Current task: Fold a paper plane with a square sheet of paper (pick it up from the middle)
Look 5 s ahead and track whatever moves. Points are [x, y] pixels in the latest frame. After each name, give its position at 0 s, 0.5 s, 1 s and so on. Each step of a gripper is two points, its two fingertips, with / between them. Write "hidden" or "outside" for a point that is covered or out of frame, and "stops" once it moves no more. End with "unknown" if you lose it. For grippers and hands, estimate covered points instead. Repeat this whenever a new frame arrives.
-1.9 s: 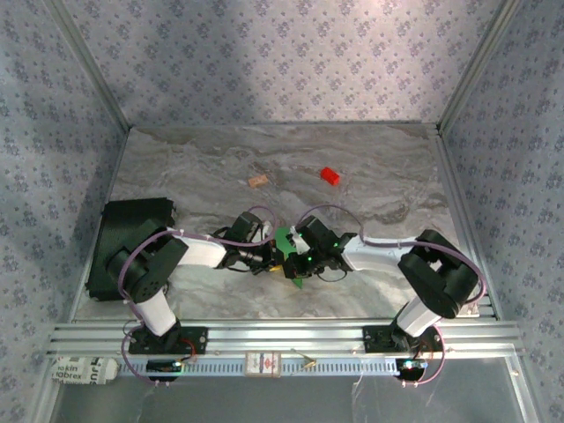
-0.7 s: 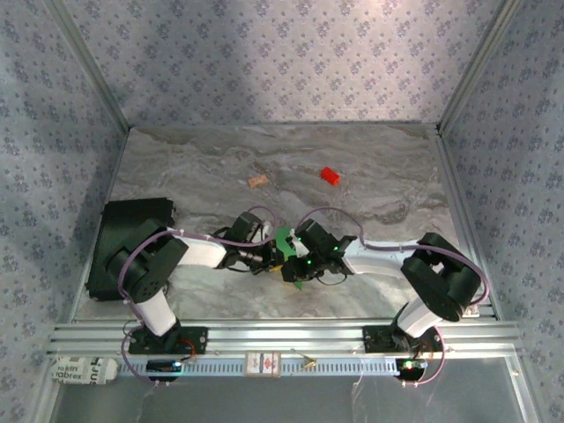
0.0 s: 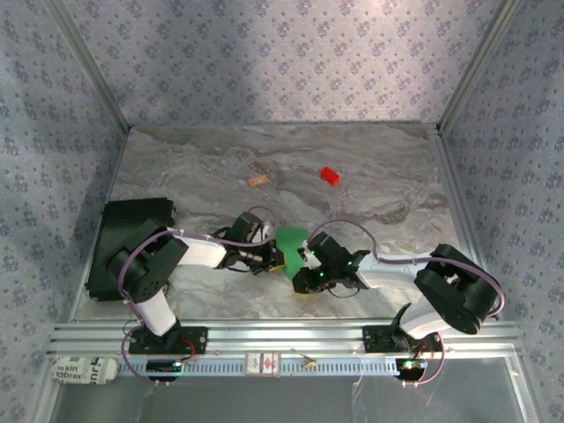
robot's left gripper: [285, 264]/[285, 264] [285, 264]/[285, 264] [285, 264]/[285, 264] [284, 263]/[284, 263] [289, 266]/[289, 266] [284, 261]/[284, 261] [276, 255]/[276, 255] [284, 252]/[284, 252] [286, 259]/[286, 259] stops
robot's right gripper: [294, 288]/[297, 288] [298, 282]/[300, 282] [288, 273]/[288, 273] [292, 279]/[293, 279] [295, 279]/[295, 279] [299, 279]/[300, 279] [301, 278]/[301, 278] [303, 278]/[303, 278] [303, 278]/[303, 278] [289, 270]/[289, 270] [295, 276]/[295, 276]

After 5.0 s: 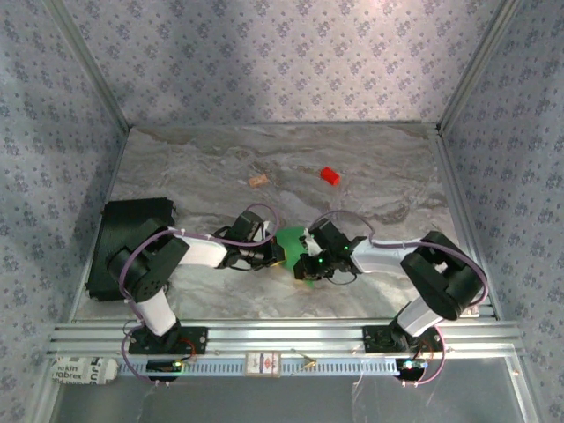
robot's left gripper: [285, 258]/[285, 258] [285, 258]/[285, 258] [285, 258]/[285, 258] [285, 251]/[288, 250] [295, 259]/[295, 259] [295, 262]/[296, 262] [279, 249]/[280, 249] [270, 244]/[273, 243] [268, 246]/[273, 243] [269, 249]/[275, 245] [273, 246]/[280, 241]
robot's right gripper: [295, 276]/[295, 276] [308, 285]/[309, 285] [306, 275]/[306, 275] [307, 279]/[307, 279] [307, 274]/[307, 275] [307, 274]/[308, 274] [308, 274]/[308, 274] [307, 271]/[309, 272] [307, 256]/[315, 257] [307, 251]/[308, 251] [310, 251]/[310, 251]

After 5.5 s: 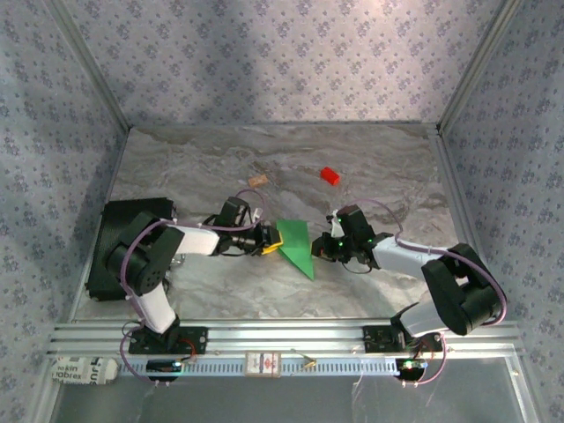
robot's left gripper: [278, 246]/[282, 242] [285, 239]/[285, 239] [285, 241]/[285, 241] [285, 243]/[287, 241] [285, 242]/[287, 241] [287, 239]/[287, 239] stops
robot's right gripper: [311, 251]/[311, 251] [313, 253]/[316, 254] [320, 248]/[331, 250] [317, 256]/[329, 255] [309, 258]/[325, 252] [310, 259]/[325, 252] [309, 258]/[318, 252] [306, 258]/[316, 251] [305, 266]/[313, 259] stops

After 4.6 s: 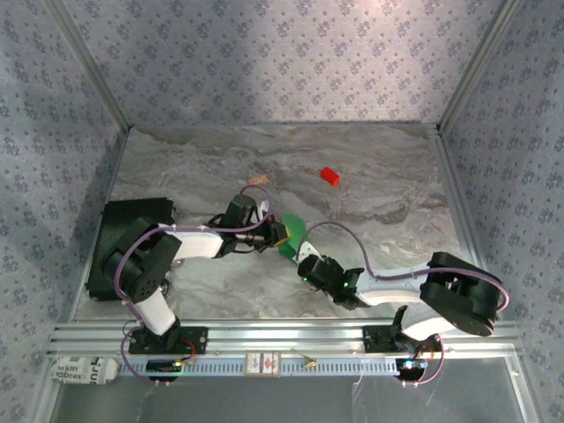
robot's left gripper: [290, 236]/[290, 236] [289, 235]/[289, 235] [288, 237]/[290, 234] [281, 234]/[289, 226] [276, 232]/[285, 224] [276, 232]/[285, 224] [279, 231]/[279, 231] [287, 237]/[287, 237] stops
robot's right gripper: [310, 265]/[315, 261] [307, 263]/[312, 259] [309, 262]/[310, 261] [305, 262]/[306, 261] [299, 261]/[301, 259] stops

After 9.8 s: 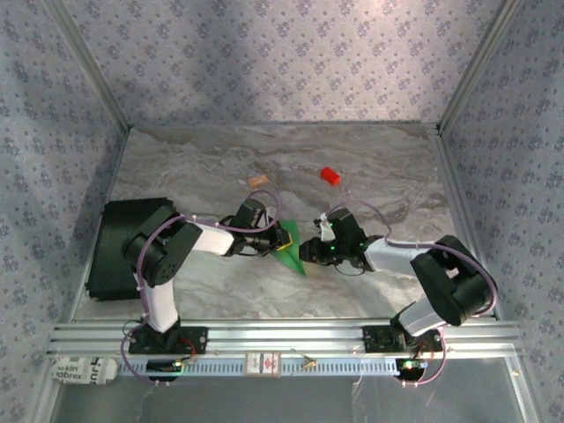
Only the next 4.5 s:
robot's right gripper: [298, 255]/[303, 256] [297, 259]/[299, 260] [299, 264]/[299, 264] [299, 268]/[300, 268] [301, 270]/[302, 270] [303, 273]/[303, 273] [305, 276]/[305, 276] [305, 278]/[306, 278] [306, 279]/[306, 279] [311, 282]/[313, 282]

